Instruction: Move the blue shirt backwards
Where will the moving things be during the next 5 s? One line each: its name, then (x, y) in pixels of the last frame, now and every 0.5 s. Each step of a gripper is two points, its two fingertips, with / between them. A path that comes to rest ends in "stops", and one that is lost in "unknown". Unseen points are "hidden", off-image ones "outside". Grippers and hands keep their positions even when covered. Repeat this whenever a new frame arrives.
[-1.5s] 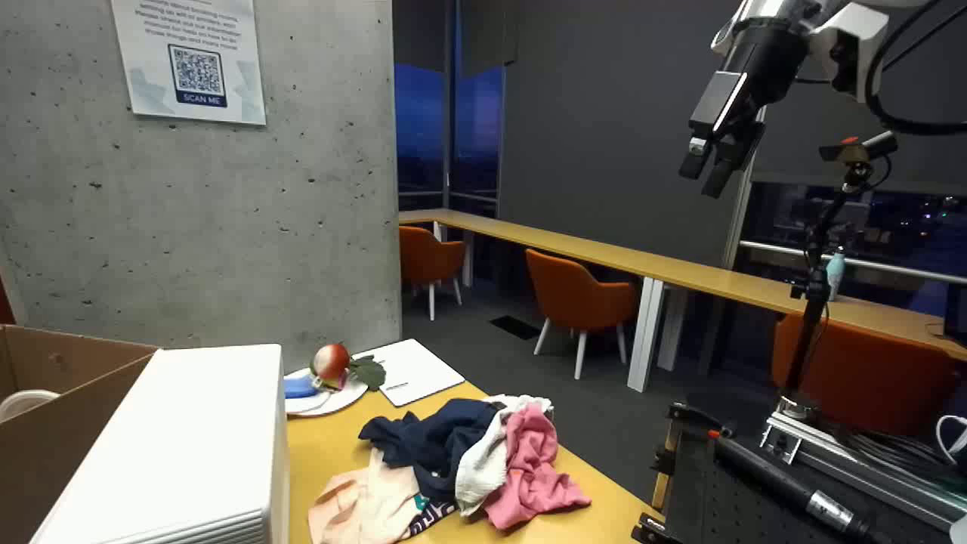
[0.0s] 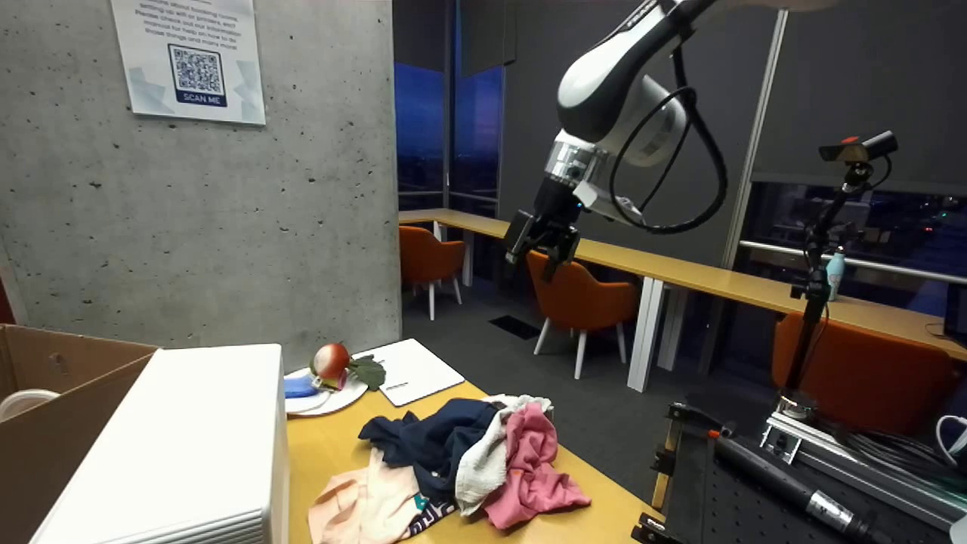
dark blue shirt: (434, 441) (434, 441) (434, 441) (434, 441) (434, 441) (434, 443) (435, 436) (437, 427) (439, 418) (431, 406) (417, 397)
gripper: (543, 281)/(510, 278) (499, 349)/(465, 353) (473, 379)/(439, 388) (456, 398)/(420, 409) (459, 416)/(425, 429) (461, 427)/(437, 439) (451, 432)/(448, 433) (449, 398)/(448, 399) (453, 365)/(452, 366) (431, 341)/(429, 341) (403, 327)/(401, 328)

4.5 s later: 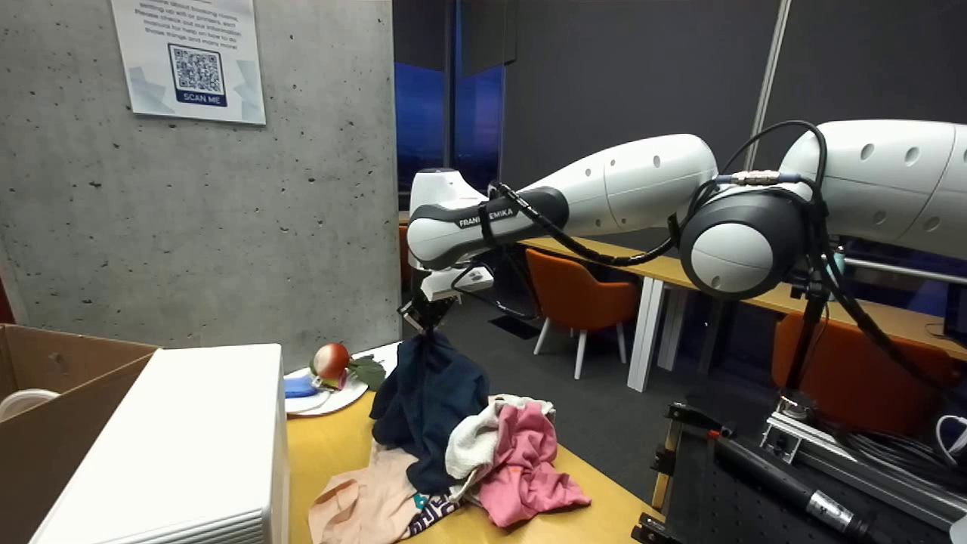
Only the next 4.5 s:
dark blue shirt: (431, 405) (414, 397) (373, 394) (346, 401) (339, 384) (328, 330) (318, 284) (326, 294) (335, 326) (341, 346)
off-white cloth: (489, 440) (481, 438) (461, 438) (451, 440) stops
pink shirt: (527, 471) (524, 470) (517, 465) (510, 465) (504, 465) stops
gripper: (429, 340)/(428, 340) (400, 326)/(399, 326) (348, 326)/(346, 326) (313, 330)/(311, 330) (310, 296)/(308, 296) (317, 234)/(315, 234) (315, 180)/(313, 180) (316, 185)/(314, 184) (327, 228)/(326, 228) (342, 259)/(326, 260)

